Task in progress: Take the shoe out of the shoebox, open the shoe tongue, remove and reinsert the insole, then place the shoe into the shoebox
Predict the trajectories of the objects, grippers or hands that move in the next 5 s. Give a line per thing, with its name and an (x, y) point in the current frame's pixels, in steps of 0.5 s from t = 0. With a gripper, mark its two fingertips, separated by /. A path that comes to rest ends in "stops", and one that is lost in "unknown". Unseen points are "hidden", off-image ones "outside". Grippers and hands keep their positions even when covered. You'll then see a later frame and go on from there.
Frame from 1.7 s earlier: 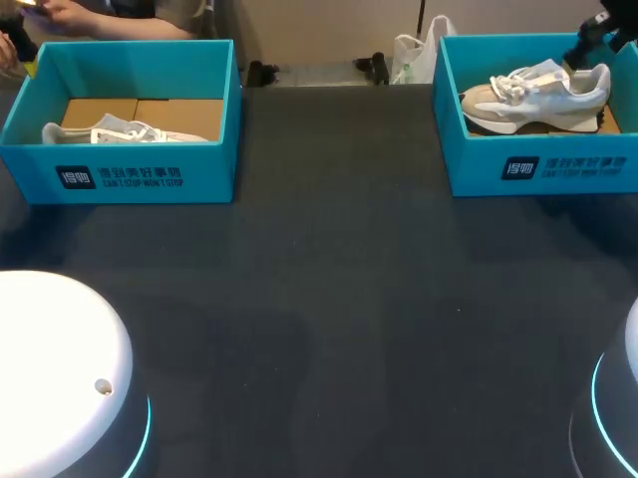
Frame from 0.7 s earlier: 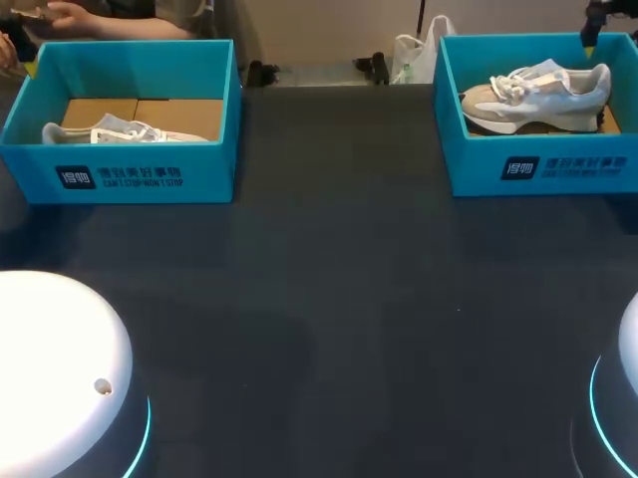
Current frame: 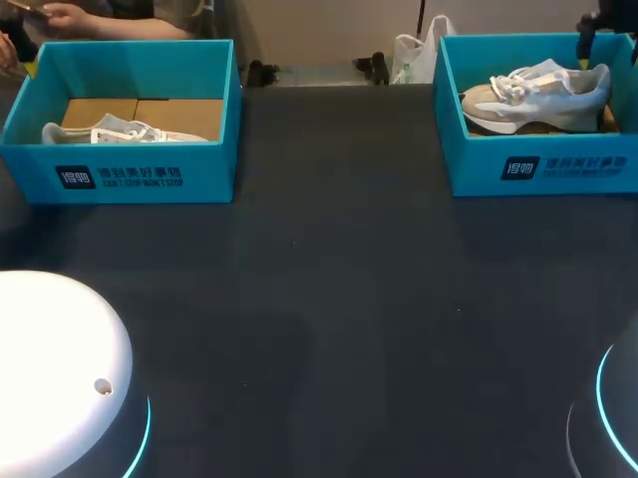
white sneaker: (537, 102) (538, 101) (538, 101) (538, 101) (543, 97) (547, 75) (546, 52) (537, 48) (522, 50) (495, 57) (464, 65)
robot's right gripper: (587, 69)/(631, 64) (591, 82)/(624, 79) (590, 93)/(619, 90) (592, 104)/(609, 101) (611, 101)/(620, 99) (625, 79)/(634, 78) (622, 48)/(630, 46) (616, 38)/(625, 35) (600, 38)/(609, 35) (578, 40)/(588, 37) (547, 56)/(557, 54)

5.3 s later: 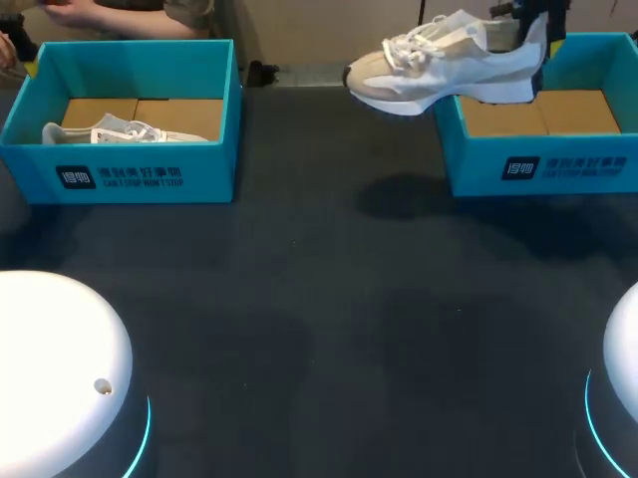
white sneaker: (447, 68) (427, 89) (406, 110) (379, 134) (367, 144) (363, 151) (356, 183) (349, 229) (342, 248) (336, 267) (334, 270)
robot's right gripper: (534, 61)/(544, 59) (519, 80)/(530, 77) (502, 102)/(513, 99) (478, 128)/(490, 125) (469, 139)/(481, 136) (469, 141)/(480, 138) (457, 190)/(469, 188) (453, 227)/(464, 226) (444, 246)/(454, 245) (427, 257)/(436, 255) (422, 262)/(431, 261)

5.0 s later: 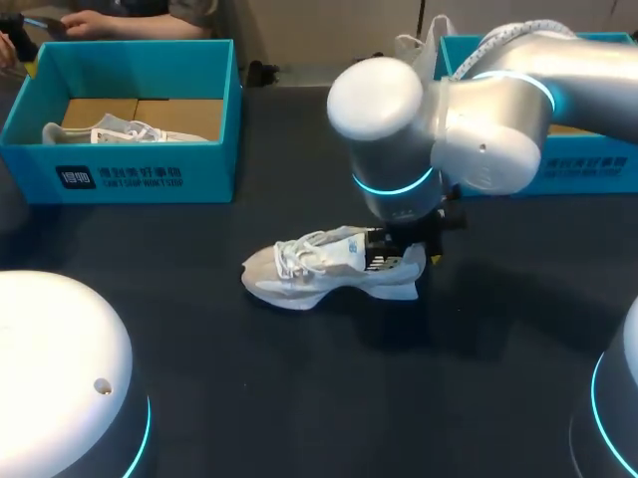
robot's right gripper: (422, 262)/(431, 261) (421, 271)/(433, 270) (397, 262)/(447, 257) (379, 260)/(428, 235) (389, 270)/(419, 228) (398, 278)/(413, 232) (436, 283)/(440, 236) (457, 281)/(454, 233) (459, 277)/(457, 229) (469, 295)/(466, 248) (466, 296)/(464, 253)

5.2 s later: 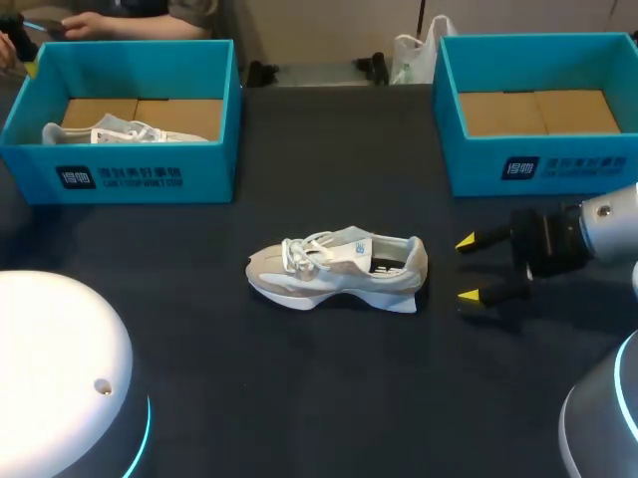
robot's left gripper: (30, 74)/outside (30, 74)/outside (30, 74)/outside (30, 74)/outside (30, 74)/outside (30, 74)/outside (30, 74)/outside (30, 74)/outside (30, 74)/outside (73, 67)/(16, 73) (112, 64)/(57, 83)
robot's right gripper: (462, 297)/(459, 254) (447, 290)/(451, 249) (428, 296)/(436, 254) (410, 300)/(420, 259) (399, 298)/(407, 258) (389, 301)/(397, 262) (392, 303)/(395, 265) stops

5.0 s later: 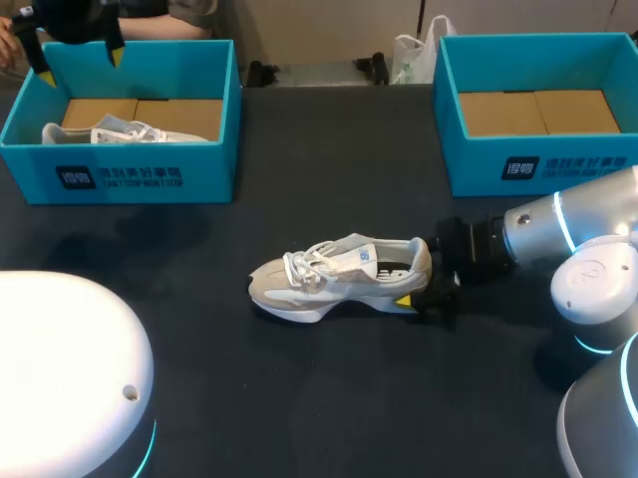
robot's left gripper: (112, 64)/(57, 83) (124, 61)/(89, 95) (129, 66)/(112, 105) (152, 87)/(162, 121) (185, 112)/(218, 135) (209, 149)/(254, 165) (212, 145)/(258, 161) (238, 179)/(291, 186) (271, 209)/(325, 219) (299, 225)/(352, 235) (326, 230)/(378, 240)

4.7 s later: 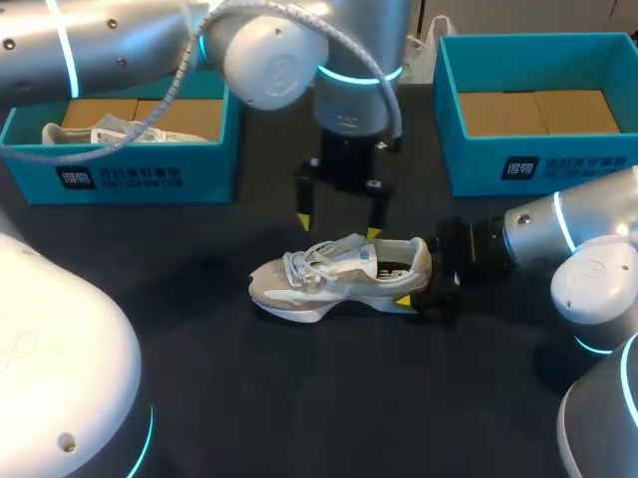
robot's left gripper: (313, 227)/(366, 237) (331, 235)/(383, 246) (335, 253)/(386, 263) (325, 257)/(375, 268) (307, 255)/(355, 268) (313, 253)/(336, 258) (313, 251)/(316, 251) (283, 257)/(286, 258) (266, 277)/(269, 278) (239, 283)/(261, 284) (240, 266)/(277, 265)

